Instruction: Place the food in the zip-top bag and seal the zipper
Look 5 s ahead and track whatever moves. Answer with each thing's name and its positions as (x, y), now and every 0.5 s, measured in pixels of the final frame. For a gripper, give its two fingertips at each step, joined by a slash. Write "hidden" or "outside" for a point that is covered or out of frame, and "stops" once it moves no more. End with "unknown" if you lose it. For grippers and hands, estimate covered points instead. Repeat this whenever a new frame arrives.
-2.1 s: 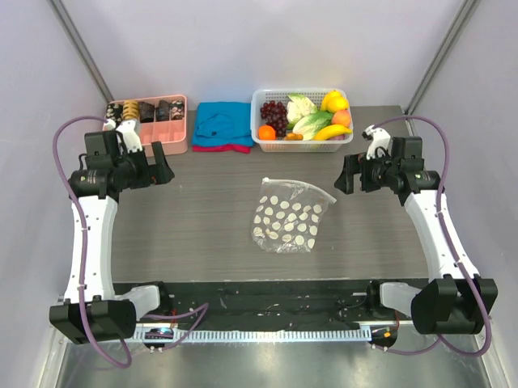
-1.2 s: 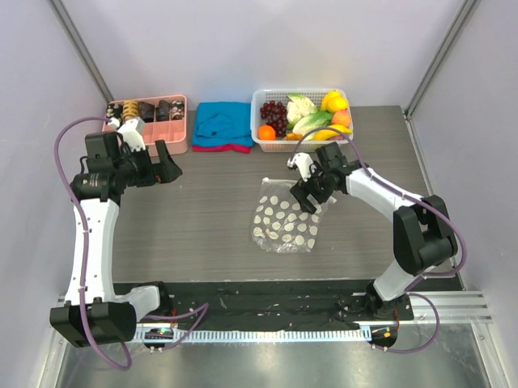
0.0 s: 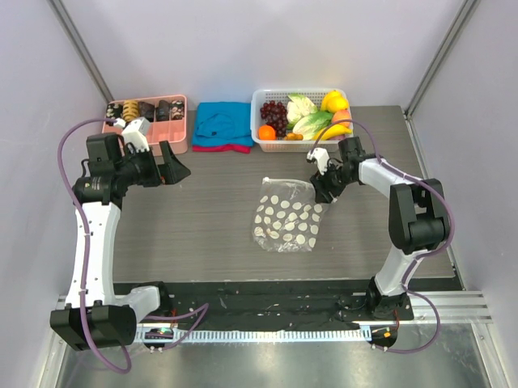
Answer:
clear polka-dot zip-top bag: (289, 215) (283, 203) (263, 204) (266, 239) (248, 233) (229, 221) (204, 188) (208, 181) (206, 182) (207, 182) (195, 183)
robot's left gripper: (165, 173)/(189, 170) (170, 173)/(193, 175) (168, 151)/(190, 165) (203, 195)/(216, 212) (218, 207)/(228, 219) (218, 213)/(218, 213) (195, 191)/(195, 191) (207, 185)/(207, 185) (206, 184)/(206, 184) (193, 180)/(204, 179) (188, 176)/(188, 176)
robot's right gripper: (317, 201)/(324, 191) (319, 189)/(319, 189) (290, 185)/(290, 185) (273, 203)/(273, 203) (259, 200)/(259, 200) (255, 201)/(252, 195) (247, 177)/(261, 151) (225, 174)/(244, 172) (224, 175)/(225, 175) (226, 177)/(227, 177) (235, 177)/(235, 177)

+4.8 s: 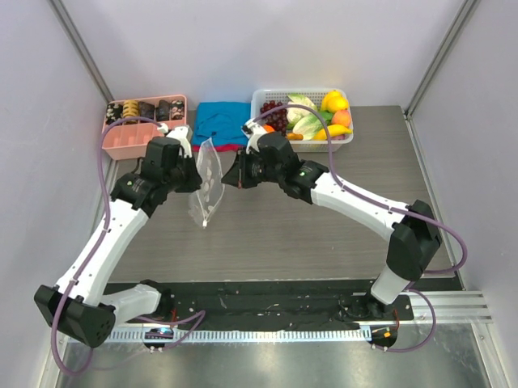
clear polka-dot zip-top bag: (206, 183) (180, 183) (182, 188) (191, 188) (196, 188) (196, 187) (196, 187) (196, 187) (196, 186) (202, 183) (206, 182)
orange ginger root: (295, 136) hidden hidden (295, 136) (295, 136) (295, 136) (292, 135) (289, 130) (286, 115) (254, 129) (227, 164)
robot's left gripper: (200, 179)/(201, 179) (163, 175)/(164, 175) (184, 180)/(184, 180) (199, 181)/(199, 181) (200, 178)/(200, 178) (201, 177)/(201, 177) (201, 177)/(201, 177) (201, 177)/(201, 177) (201, 176)/(201, 176) (205, 173)/(206, 173) (210, 170)/(210, 170)
robot's right gripper: (224, 180)/(224, 180) (263, 172)/(263, 172) (249, 166)/(266, 162) (281, 134)/(302, 125) (281, 148)/(294, 132) (286, 140)/(296, 130) (289, 135)/(296, 128) (293, 130)/(294, 129) (297, 108)/(299, 106) (267, 124)/(270, 125) (244, 154)/(246, 155)

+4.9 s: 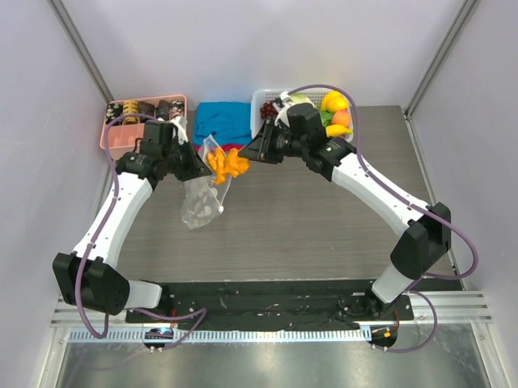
clear polka-dot zip-top bag: (206, 183) (209, 177) (231, 171) (232, 174) stops
orange ginger root: (227, 164) (228, 166) (233, 192) (232, 201) stops
green lettuce head: (312, 124) (312, 124) (312, 124) (312, 124) (312, 124) (312, 124) (312, 124) (312, 124) (311, 124) (308, 122) (302, 118)
robot's left gripper: (210, 172)/(210, 171) (217, 162)/(217, 161) (227, 162)/(227, 162) (225, 168)/(225, 168) stops
robot's right gripper: (242, 154)/(245, 155) (234, 156)/(237, 156) (222, 168)/(240, 168) (269, 114)/(291, 108) (290, 138)/(301, 115) (283, 120)/(299, 100) (298, 133)/(309, 110) (306, 133)/(313, 110) (307, 128)/(309, 122) (305, 126)/(305, 126) (299, 113)/(299, 113)

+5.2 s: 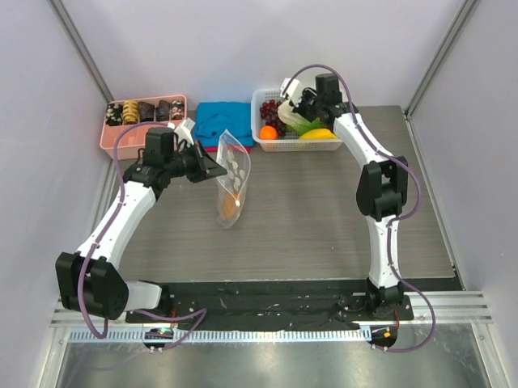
green lettuce head: (299, 116) (296, 108) (298, 114) (297, 115) (297, 115) (297, 116) (296, 117) (298, 117) (301, 95) (253, 118) (242, 150)
robot's right gripper: (297, 109)/(297, 109) (297, 96)/(297, 95) (298, 110)/(300, 107) (297, 111)/(317, 99) (318, 88)/(335, 99) (300, 89)/(320, 102) (299, 106)/(320, 115) (309, 110)/(309, 110) (315, 74)/(315, 74) (262, 106)/(263, 106) (248, 137)/(249, 136)

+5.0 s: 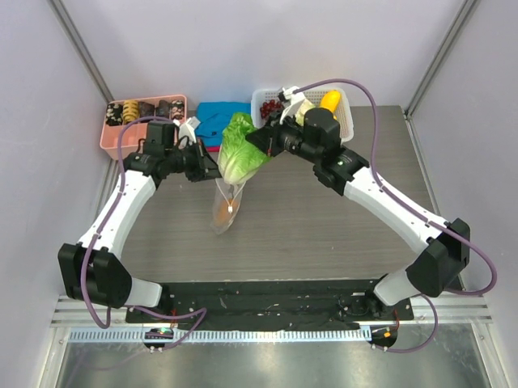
clear polka-dot zip-top bag: (229, 187) (227, 187) (227, 186) (238, 181) (236, 180) (221, 184) (237, 171) (218, 199) (217, 198) (231, 186) (227, 191)
orange ginger root: (226, 211) (223, 211) (212, 210) (236, 208) (227, 207) (208, 212) (235, 198) (206, 226) (203, 224) (220, 216) (215, 224)
green lettuce head: (242, 150) (239, 152) (253, 154) (246, 147) (244, 161) (234, 171) (243, 153) (228, 189) (223, 195) (233, 185) (231, 191)
robot's left gripper: (226, 174)/(226, 174) (223, 173)/(224, 173) (222, 171)/(222, 171) (230, 166)/(230, 166) (230, 161)/(230, 161) (230, 159)/(230, 158) (228, 159)/(228, 158) (229, 166)/(229, 166) stops
robot's right gripper: (248, 137)/(249, 136) (248, 140)/(249, 139) (259, 144)/(260, 143) (249, 138)/(250, 137) (249, 150)/(251, 150) (234, 157)/(235, 157) (250, 135)/(251, 136) (235, 170)/(236, 170) (222, 173)/(231, 177) (236, 160)/(251, 161) (263, 150)/(276, 149)

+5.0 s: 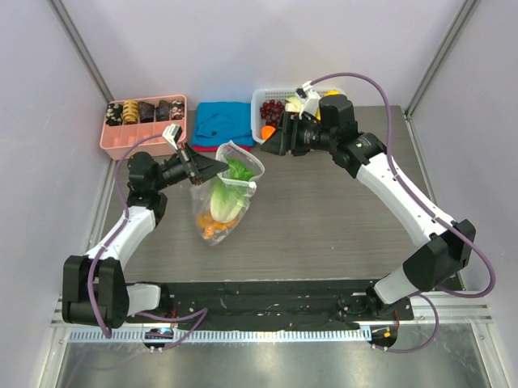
clear polka-dot zip-top bag: (227, 191) (235, 190) (228, 174) (235, 198) (230, 196) (226, 190) stops
orange ginger root: (215, 224) (223, 221) (225, 203) (254, 218) (251, 220) (243, 219) stops
green lettuce head: (231, 192) (236, 190) (229, 174) (235, 202) (229, 203) (224, 198) stops
robot's left gripper: (228, 164)/(228, 164) (228, 168)/(228, 168) (210, 159)/(210, 159) (202, 203)/(202, 203) (195, 182)/(195, 182) (201, 184)/(201, 184) (202, 183)/(202, 183) (203, 181)/(203, 181) (204, 178)/(204, 178) stops
robot's right gripper: (262, 148)/(275, 147) (269, 173)/(270, 173) (261, 164)/(261, 164) (252, 185)/(253, 185) (251, 168)/(252, 168) (274, 136)/(292, 135) (297, 111)/(318, 108) (318, 101)/(337, 102) (323, 102)/(341, 105) (319, 102)/(336, 106) (316, 100)/(329, 103)

